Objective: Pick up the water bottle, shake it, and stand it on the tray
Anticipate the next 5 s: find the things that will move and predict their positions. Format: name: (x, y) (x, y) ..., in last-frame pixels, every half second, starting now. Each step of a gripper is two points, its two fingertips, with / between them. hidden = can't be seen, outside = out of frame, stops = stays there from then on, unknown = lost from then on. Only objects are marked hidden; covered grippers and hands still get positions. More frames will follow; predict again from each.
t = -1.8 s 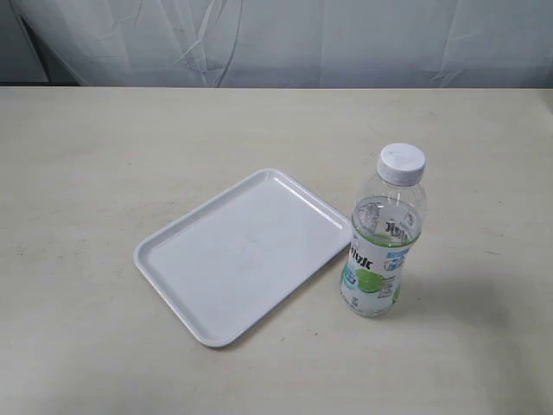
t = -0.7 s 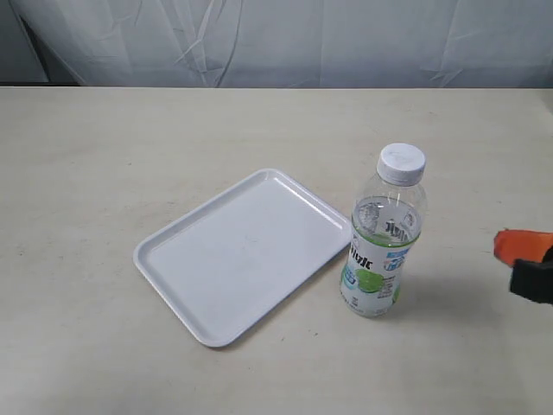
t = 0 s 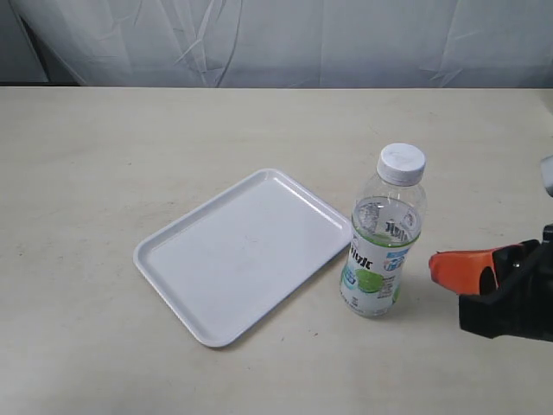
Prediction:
clear water bottle with white cap: (384, 233) (384, 233) (384, 233) (384, 233) (382, 232) (370, 230) (356, 213) (347, 142) (292, 156) (262, 181) (242, 225)
robot's right gripper: (434, 267)/(434, 267) (421, 267)/(437, 264) (382, 290)/(458, 276) (375, 261)/(449, 238) (362, 256)/(433, 230) (330, 261)/(393, 215) (322, 243)/(367, 218) (299, 156)/(351, 145) (267, 188)/(320, 162) (239, 169)/(298, 136) (189, 210)/(250, 170)

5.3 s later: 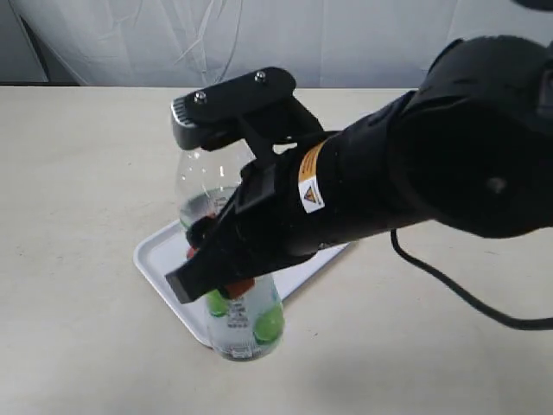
clear water bottle with white cap: (225, 236) (207, 203) (212, 152) (224, 149) (235, 166) (210, 206) (254, 184) (297, 163) (289, 206) (263, 134) (238, 176)
robot's right gripper: (190, 262)/(249, 219) (185, 233)/(243, 185) (207, 178)/(272, 145) (185, 198)/(248, 159) (252, 180)/(310, 151) (192, 230)/(247, 187) (268, 191)/(327, 166) (260, 194)/(319, 166) (265, 233)/(323, 196) (231, 170)/(280, 138) (210, 207)/(248, 171)

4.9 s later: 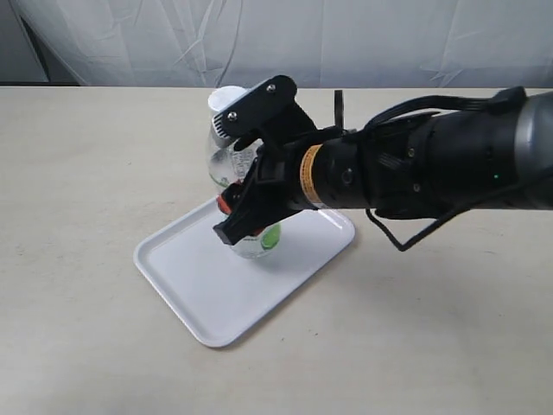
clear water bottle with white cap: (242, 174) (225, 185) (223, 180) (237, 180) (244, 180) stops
robot's right gripper: (218, 204)/(256, 168) (202, 210)/(240, 177) (200, 200)/(243, 173) (218, 201)/(266, 175) (215, 213)/(275, 184) (221, 233)/(282, 191) (237, 250)/(274, 221) (370, 204)/(372, 203) (475, 189)/(477, 188) (503, 261)/(504, 260) (501, 269)/(503, 268)

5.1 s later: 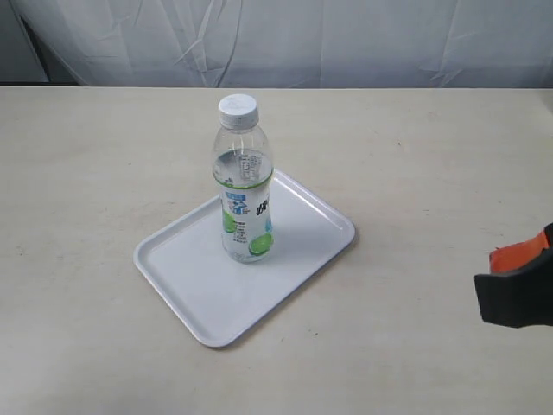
robot's right gripper: (496, 266)/(498, 266) (450, 229)/(452, 229) (519, 224)/(520, 224) outside outside outside outside outside stops

